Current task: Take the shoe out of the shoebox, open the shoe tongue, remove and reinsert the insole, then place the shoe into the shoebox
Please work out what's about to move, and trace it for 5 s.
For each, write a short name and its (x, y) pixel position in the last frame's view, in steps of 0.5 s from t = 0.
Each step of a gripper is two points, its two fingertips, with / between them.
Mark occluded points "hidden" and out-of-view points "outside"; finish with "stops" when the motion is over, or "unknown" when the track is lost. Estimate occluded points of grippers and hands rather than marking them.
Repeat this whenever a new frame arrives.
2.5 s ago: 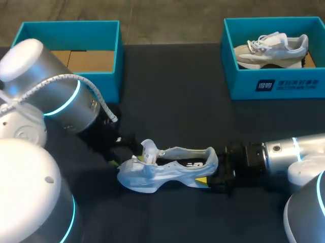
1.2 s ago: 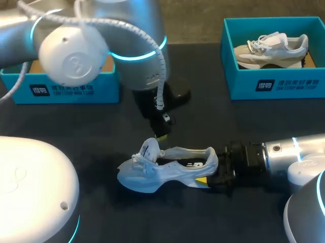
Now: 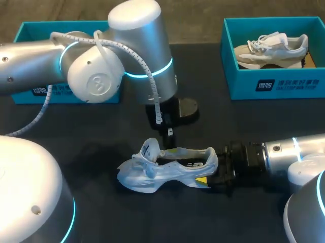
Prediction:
robot's left gripper: (173, 151)/(173, 152) (174, 155)/(174, 155) (178, 164)/(178, 165) (181, 175)/(181, 175) (181, 175)/(181, 180) (179, 171)/(179, 181) (178, 168)/(178, 177) (178, 167)/(178, 168) (178, 167)/(178, 167) (172, 163)/(172, 163) (173, 162)/(173, 162)

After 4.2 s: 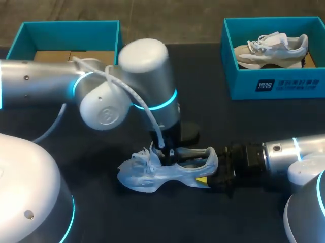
robot's left gripper: (175, 165)/(175, 165) (173, 162)/(173, 163) (175, 161)/(174, 161) (180, 153)/(179, 163) (181, 149)/(181, 162) (183, 151)/(185, 167) (188, 152)/(191, 167) (191, 154)/(194, 167) (193, 158)/(193, 159) (196, 157)/(196, 158) (196, 153)/(198, 162)

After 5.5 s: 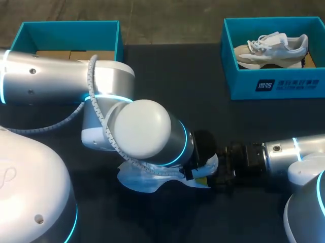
blue and black insole: (173, 162) (174, 162) (175, 161) (176, 160) (178, 158) (182, 155) (193, 147) (201, 137) (201, 130) (199, 125) (204, 111)
robot's left gripper: (192, 152)/(194, 163) (194, 156)/(195, 157) (195, 152)/(196, 154) (194, 151)/(197, 162) (198, 154)/(198, 156) (200, 151)/(200, 153) (210, 141)/(211, 142) (217, 130)/(218, 132) (217, 119)/(217, 121) (210, 119)/(210, 121) (215, 97)/(215, 98)

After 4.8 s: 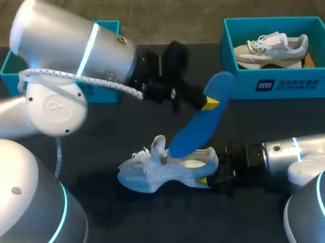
blue and black insole: (203, 117) (204, 101) (192, 96) (181, 92) (170, 88) (166, 87) stops
robot's left gripper: (216, 105)/(216, 106) (213, 86)/(213, 87) (203, 84)/(203, 85) (190, 71)/(190, 72) (170, 67)/(170, 68) (167, 66)/(166, 67) stops
robot's right gripper: (195, 180)/(196, 160) (196, 180)/(196, 160) (196, 180)/(196, 160) (196, 180)/(196, 160) (196, 180)/(196, 160) (197, 180)/(197, 158) (208, 175)/(208, 151) (215, 166)/(214, 141) (213, 165)/(212, 139) (210, 162)/(208, 137) (206, 164)/(206, 139)

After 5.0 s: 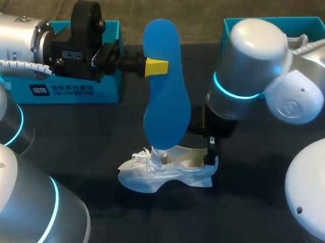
white sneaker: (168, 169) (168, 169) (168, 169) (168, 169) (168, 169) (168, 169) (168, 166) (171, 159) (176, 152) (180, 149) (185, 150)
robot's right gripper: (206, 164)/(206, 139) (204, 164)/(203, 139) (199, 159)/(198, 135) (190, 155)/(188, 130) (184, 159)/(181, 135) (183, 161)/(181, 146) (182, 155)/(182, 154) (185, 150)/(186, 149) (194, 145)/(195, 144) (197, 145)/(198, 145) (197, 149)/(198, 148)

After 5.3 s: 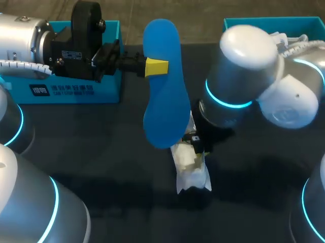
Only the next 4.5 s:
white sneaker: (188, 150) (192, 155) stops
blue and black insole: (166, 86) (166, 86) (166, 86) (166, 86) (166, 86) (166, 86) (166, 86) (165, 77) (169, 68) (168, 72)
robot's right gripper: (199, 155)/(200, 155) (202, 162)/(203, 162) (203, 165)/(204, 165) (197, 164)/(208, 164) (191, 152)/(216, 153) (208, 136)/(226, 140) (210, 131)/(225, 137) (224, 123)/(234, 135) (227, 116)/(234, 131) (230, 109)/(234, 126)

